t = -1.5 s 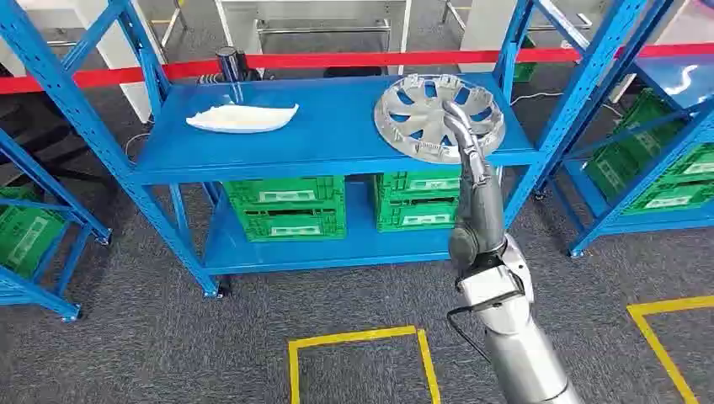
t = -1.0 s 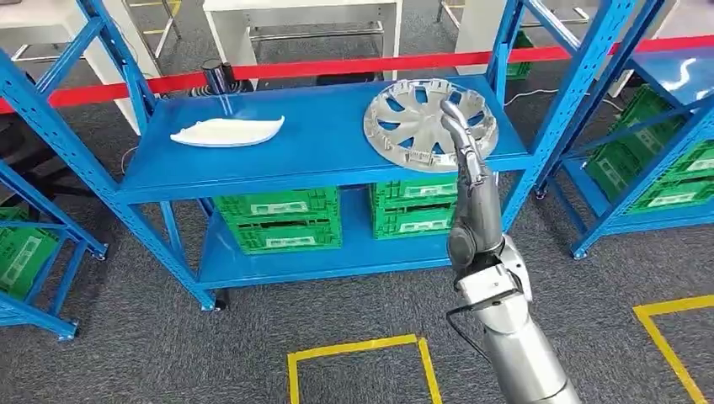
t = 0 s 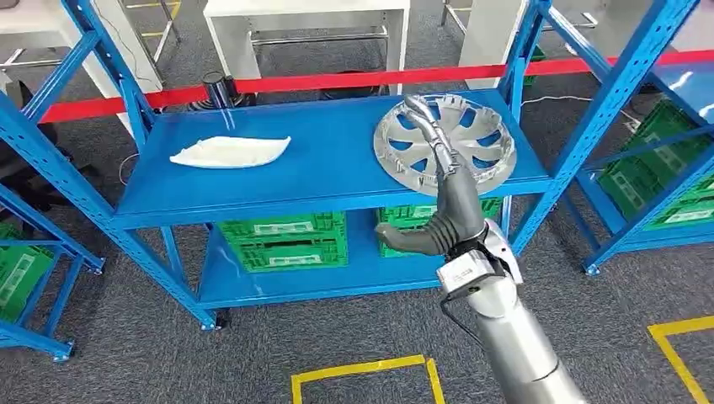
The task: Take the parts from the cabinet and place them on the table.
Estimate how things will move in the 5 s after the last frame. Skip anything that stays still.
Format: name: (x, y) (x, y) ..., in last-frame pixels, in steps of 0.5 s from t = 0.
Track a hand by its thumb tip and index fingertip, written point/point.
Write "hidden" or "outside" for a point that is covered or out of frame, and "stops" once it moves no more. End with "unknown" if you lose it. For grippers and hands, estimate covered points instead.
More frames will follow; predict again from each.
silver plastic hubcap: (444, 146) (452, 153) (460, 159) (464, 160) (464, 160) (464, 160) (464, 160) (464, 160) (464, 160) (476, 164) (484, 166)
right robot hand: (377, 229)/(402, 110) (383, 195)/(385, 102) (389, 162)/(368, 93) (419, 172)/(405, 113) (434, 180)/(422, 127) (450, 188)/(439, 141) (462, 195)/(453, 155) (464, 198)/(452, 168) (465, 202)/(451, 182) (467, 204)/(456, 187) (470, 206)/(460, 187)

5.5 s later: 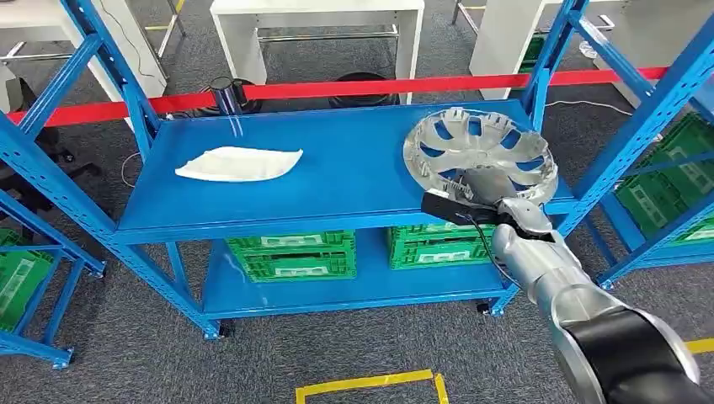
silver plastic hubcap: (481, 161) (459, 123) (436, 85) (405, 62) (390, 55) (393, 55) (382, 58) (384, 61) (381, 64) (376, 68) (361, 70)
right robot hand: (469, 201)/(459, 182) (454, 180)/(450, 161) (440, 159)/(441, 140) (423, 151)/(425, 132) (414, 147)/(418, 127) (411, 146)/(414, 127) (406, 151)/(410, 131) (403, 153)/(409, 133) (402, 157)/(406, 138) (400, 163)/(403, 142) (398, 166)/(400, 144)

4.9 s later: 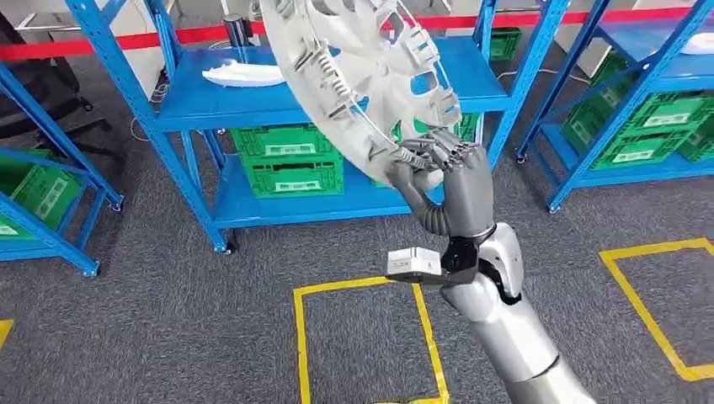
silver plastic hubcap: (360, 70) (365, 70) (380, 73) (384, 73) (391, 77) (408, 83) (432, 87) (428, 94) (433, 89) (436, 76) (434, 70)
right robot hand: (397, 166)/(399, 144) (399, 164)/(400, 143) (407, 166)/(407, 145) (415, 168)/(416, 146) (429, 173)/(430, 151) (447, 180)/(448, 160) (456, 185)/(459, 166) (461, 192)/(461, 173) (457, 191)/(459, 172) (463, 178)/(464, 158) (465, 174)/(465, 152)

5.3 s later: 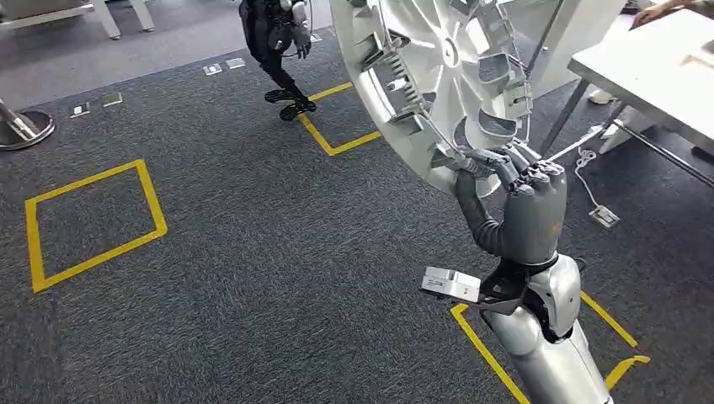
silver plastic hubcap: (431, 69) (441, 72) (452, 74) (460, 75) (452, 75) (449, 73) (446, 76) (443, 77) (441, 76) (441, 74) (447, 78)

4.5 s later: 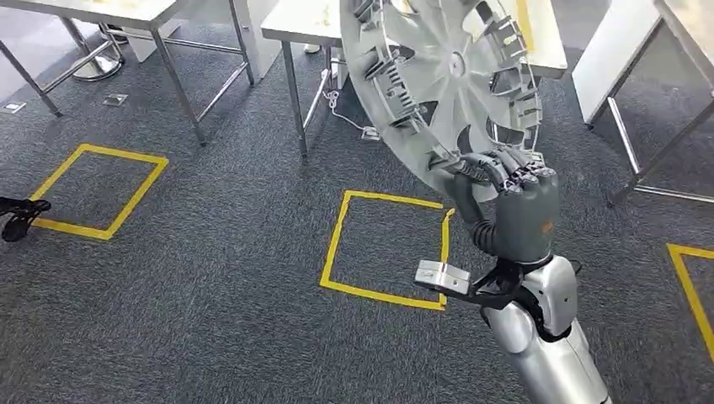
silver plastic hubcap: (441, 74) (447, 78) (444, 79) (438, 79) (429, 73) (423, 74) (420, 78) (415, 78) (409, 76) stops
right robot hand: (459, 175)/(461, 156) (458, 179)/(461, 160) (456, 179)/(459, 160) (455, 178)/(457, 159) (448, 175)/(450, 155) (446, 175)/(448, 155) (441, 179)/(444, 159) (440, 179)/(442, 157) (437, 177)/(436, 157) stops

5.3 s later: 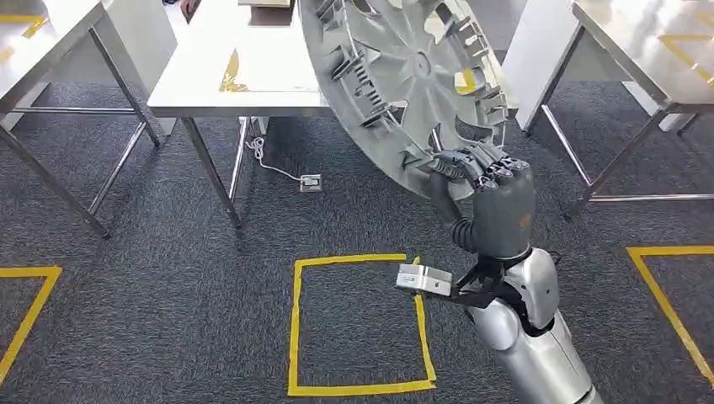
silver plastic hubcap: (404, 73) (415, 71) (402, 75) (407, 74) (406, 74) (402, 75) (403, 79) (417, 78) (403, 81) (413, 84) (417, 83)

